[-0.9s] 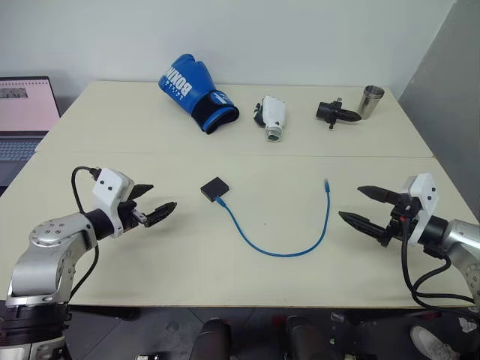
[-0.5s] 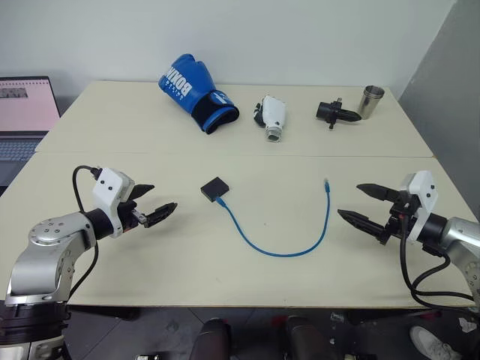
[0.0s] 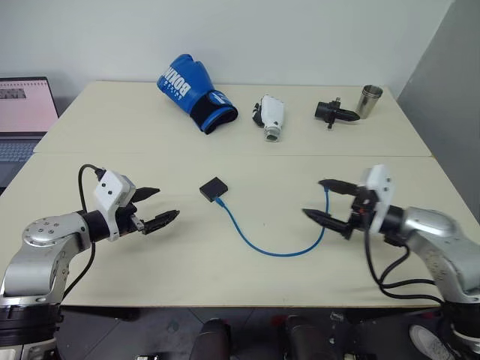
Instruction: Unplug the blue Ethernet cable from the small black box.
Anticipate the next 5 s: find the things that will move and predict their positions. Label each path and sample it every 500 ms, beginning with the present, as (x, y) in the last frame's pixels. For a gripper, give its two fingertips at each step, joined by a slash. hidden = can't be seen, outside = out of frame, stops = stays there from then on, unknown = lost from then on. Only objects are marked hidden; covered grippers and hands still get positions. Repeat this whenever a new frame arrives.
small black box: (215, 189) (215, 189) (215, 189) (215, 189) (221, 174) (220, 175) (214, 178) (213, 175) (218, 181) (223, 187) (224, 184)
blue Ethernet cable: (279, 227) (279, 227) (279, 227) (279, 227) (292, 220) (303, 212) (304, 207) (305, 204) (307, 208) (309, 214) (309, 213)
left gripper: (161, 190)/(180, 211) (161, 195)/(177, 219) (162, 198)/(175, 224) (161, 196)/(175, 222) (166, 188)/(182, 210) (197, 182)/(205, 193) (216, 181)/(221, 187) (222, 178)/(227, 184) (225, 184)/(229, 190) (229, 192)/(230, 199) (231, 189)/(231, 196)
right gripper: (318, 182)/(301, 209) (274, 191)/(257, 212) (233, 199)/(215, 215) (224, 202)/(220, 207) (237, 186)/(233, 190) (242, 180)/(241, 185) (239, 180)/(239, 186) (236, 176)/(238, 184) (235, 177)/(237, 197) (253, 171)/(247, 190) (247, 180)/(240, 200)

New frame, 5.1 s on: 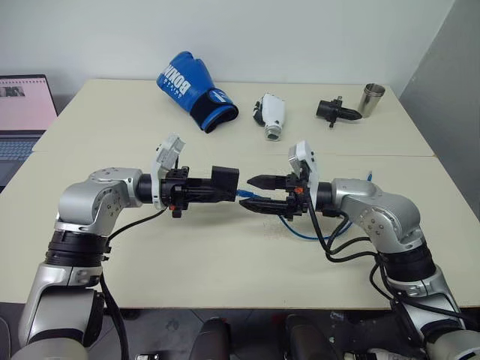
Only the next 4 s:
small black box: (224, 184) (225, 183) (226, 183) (227, 183) (226, 183) (211, 173) (207, 180) (213, 172) (189, 173)
blue Ethernet cable: (309, 212) (309, 212) (309, 212) (309, 213) (308, 213) (317, 220) (329, 205) (349, 201) (348, 200)
left gripper: (231, 189)/(232, 196) (231, 188)/(233, 195) (232, 188)/(233, 195) (233, 188)/(234, 195) (232, 188)/(233, 195) (217, 178)/(220, 184) (211, 185)/(215, 191) (219, 175)/(223, 181) (187, 169)/(197, 178)
right gripper: (246, 182)/(239, 202) (244, 180)/(236, 196) (245, 179)/(237, 195) (244, 183)/(237, 196) (241, 191)/(238, 195) (260, 200)/(257, 206) (293, 159)/(289, 163) (304, 135)/(287, 146) (264, 165)/(253, 190)

